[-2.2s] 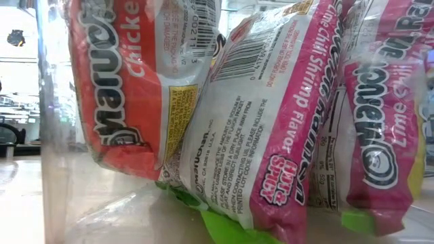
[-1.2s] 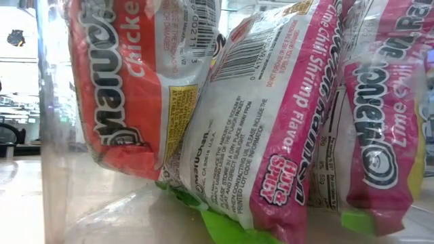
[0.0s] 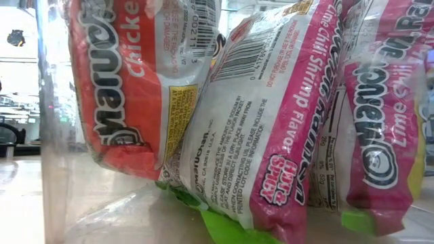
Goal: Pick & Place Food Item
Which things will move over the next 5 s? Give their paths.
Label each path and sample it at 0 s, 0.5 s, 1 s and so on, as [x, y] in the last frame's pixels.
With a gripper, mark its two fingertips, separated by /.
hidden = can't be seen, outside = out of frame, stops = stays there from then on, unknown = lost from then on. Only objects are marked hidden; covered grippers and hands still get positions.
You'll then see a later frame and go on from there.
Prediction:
robot's right gripper: outside outside outside outside outside outside outside outside outside outside [315, 20]/[315, 20]

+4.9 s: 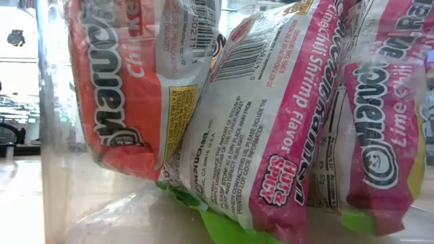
robot's right gripper: [328, 9]/[327, 9] [300, 50]/[300, 50] [284, 73]/[283, 73] [273, 112]/[273, 112] [274, 131]/[273, 130] [278, 139]/[277, 139] [278, 140]/[275, 139] [277, 134]/[274, 133] [278, 89]/[280, 92] [280, 80]/[284, 83] [295, 106]/[300, 108]

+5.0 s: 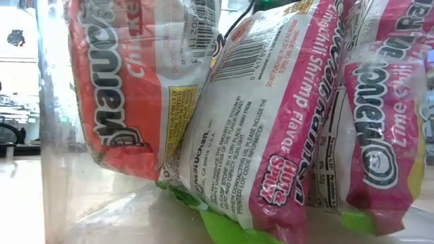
robot's right gripper: [295, 106]/[300, 108] [299, 131]/[305, 132] [289, 137]/[296, 138] [295, 148]/[302, 149] [293, 149]/[300, 150] [293, 149]/[300, 150] [291, 150]/[302, 151] [296, 159]/[313, 161] [297, 169]/[313, 170] [307, 170]/[315, 170] [312, 170]/[315, 170]

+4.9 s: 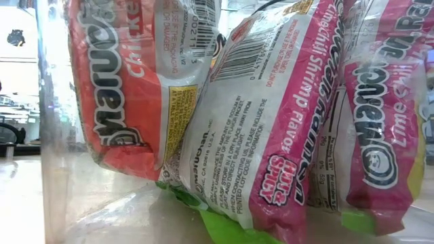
robot's right gripper: [310, 170]/[315, 170] [314, 170]/[315, 170] [318, 146]/[319, 146] [315, 95]/[316, 96] [300, 73]/[299, 74] [277, 79]/[276, 79] [276, 101]/[275, 100] [275, 131]/[275, 131] [269, 137]/[268, 136] [276, 131]/[272, 130] [280, 56]/[278, 57]

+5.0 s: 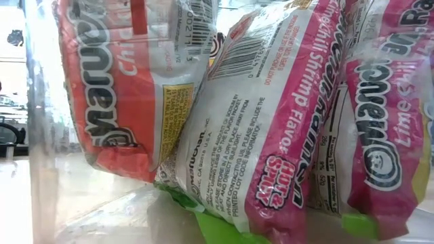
robot's left gripper: outside outside outside outside outside outside outside outside outside outside [106, 13]/[106, 13]
robot's right gripper: [280, 56]/[278, 57] outside outside outside outside [339, 21]/[338, 24] [333, 55]/[332, 58] [333, 61]/[333, 64] stops

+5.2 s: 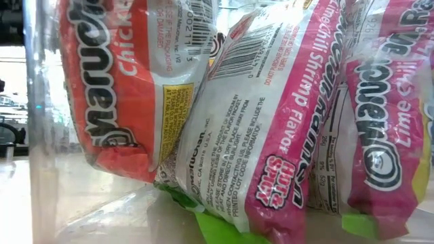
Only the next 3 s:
robot's left gripper: [111, 26]/[111, 26] [115, 49]/[115, 49] [118, 62]/[118, 62] [118, 69]/[118, 69] stops

